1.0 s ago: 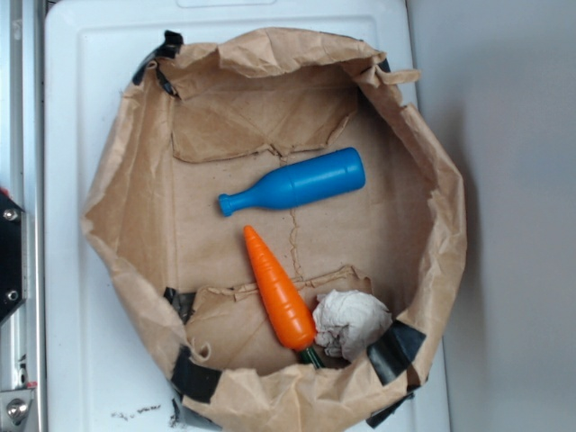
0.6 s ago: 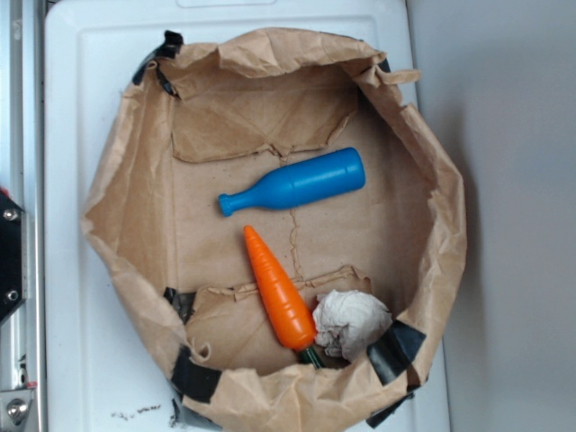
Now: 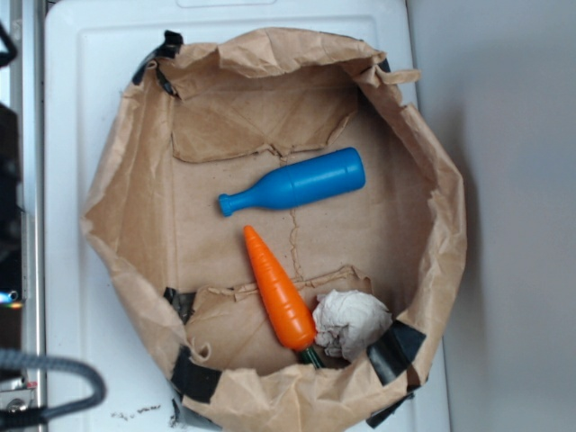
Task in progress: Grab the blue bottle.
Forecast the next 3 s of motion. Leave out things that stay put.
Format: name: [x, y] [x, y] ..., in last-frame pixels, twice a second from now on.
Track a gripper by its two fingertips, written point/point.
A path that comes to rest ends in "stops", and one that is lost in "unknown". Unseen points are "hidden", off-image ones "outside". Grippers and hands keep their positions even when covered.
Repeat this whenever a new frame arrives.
robot's right gripper: outside [114, 186]/[113, 325] [151, 191]/[145, 324] [157, 191]/[152, 323] [271, 191]/[279, 293] [291, 181]/[299, 272] [282, 149]/[307, 224]

